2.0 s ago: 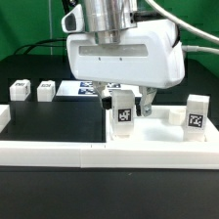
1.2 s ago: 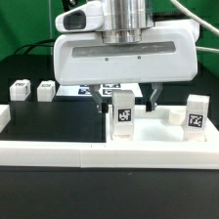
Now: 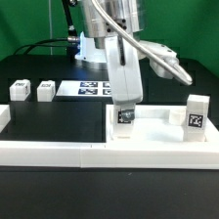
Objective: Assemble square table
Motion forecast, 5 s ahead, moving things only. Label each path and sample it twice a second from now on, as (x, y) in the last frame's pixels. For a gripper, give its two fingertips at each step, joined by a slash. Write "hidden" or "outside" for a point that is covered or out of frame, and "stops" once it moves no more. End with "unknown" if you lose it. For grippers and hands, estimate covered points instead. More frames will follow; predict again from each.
gripper: (126, 112)/(128, 118) (124, 113)/(132, 121) (108, 113)/(139, 118) (108, 114)/(151, 111) (114, 114)/(136, 114) (117, 112)/(129, 116) (123, 112)/(125, 119) (127, 112)/(121, 120) (120, 111)/(131, 124) (109, 111)/(139, 121) (107, 115)/(139, 118)

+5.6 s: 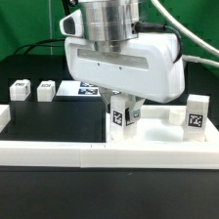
white square tabletop: (158, 129) (159, 126) (158, 127) (158, 129) (158, 129) (158, 129) (158, 129) (159, 127) (158, 128) (156, 125) (156, 129)
gripper: (117, 114)/(130, 119) (125, 113)/(123, 120) (127, 113)/(120, 121) (125, 111)/(132, 125) (112, 113)/(143, 122) (114, 113)/(143, 118) (120, 114)/(133, 118) (127, 114)/(127, 121) (128, 115)/(123, 121) (129, 114)/(117, 121) (132, 112)/(115, 124)

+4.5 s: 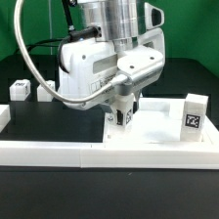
gripper: (129, 114)/(117, 121) (132, 112)/(115, 124) (135, 109)/(113, 124) (135, 96)/(117, 110) (135, 97)/(117, 111) (122, 84)/(127, 93) (113, 85)/(140, 90) (93, 88)/(131, 87) (88, 96)/(126, 94) (91, 110)/(128, 110) (91, 123)/(127, 125)

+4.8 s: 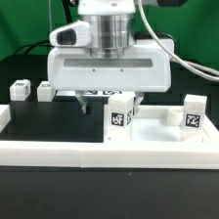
white table leg: (120, 118) (121, 117) (121, 117) (122, 117) (117, 116) (112, 115) (114, 113) (128, 110) (133, 106) (138, 103) (171, 104)
white square tabletop: (156, 129) (156, 129) (157, 129) (157, 129) (148, 127) (139, 125) (130, 122) (124, 119) (111, 116) (106, 115) (134, 116)
white table leg: (194, 118) (194, 118) (195, 118) (195, 118) (188, 115) (180, 111) (173, 105) (167, 97) (152, 89) (135, 85) hidden
gripper: (92, 114)/(129, 115) (92, 125)/(124, 126) (105, 125)/(110, 126) (105, 125)/(109, 126) (105, 125)/(109, 126) (90, 124)/(93, 124) (82, 125)/(85, 124) (91, 127)/(93, 126) (85, 127)/(87, 126) (93, 130)/(94, 129) (142, 136)/(141, 134)

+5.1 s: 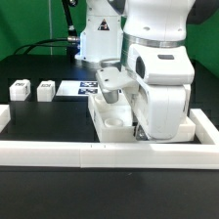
white table leg: (177, 104) (168, 100) (159, 94) (148, 91) (140, 92) (155, 93) (155, 94) (171, 90) (170, 89) (167, 93) (167, 93)
white square tabletop: (140, 117) (123, 116) (112, 118) (105, 122) (106, 123) (129, 125) (132, 127) (144, 122) (145, 119) (139, 125) (139, 125)
white table leg: hidden hidden (109, 83) (92, 87) (82, 90) (94, 91) (94, 93) (112, 87) (114, 81) (107, 91) (107, 91)
gripper: (140, 136)/(139, 134) (129, 137)/(127, 135) (148, 138)/(145, 136) (152, 136)/(148, 136) (150, 135)/(147, 135) (176, 131)/(172, 131) (176, 131)/(172, 131) (189, 131)/(186, 130) (188, 131)/(184, 130) (185, 129)/(161, 122) (187, 130)/(152, 119)

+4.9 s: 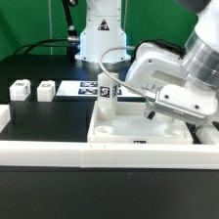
gripper: (187, 130)/(152, 119) (187, 129)/(152, 118) (158, 78)/(122, 61) (113, 74)/(82, 53) (95, 71)/(78, 50) (62, 69)/(70, 49) (47, 68)/(68, 54) (21, 71)/(54, 66) (26, 73)/(59, 73) (33, 75)/(64, 75) (31, 83)/(60, 82)

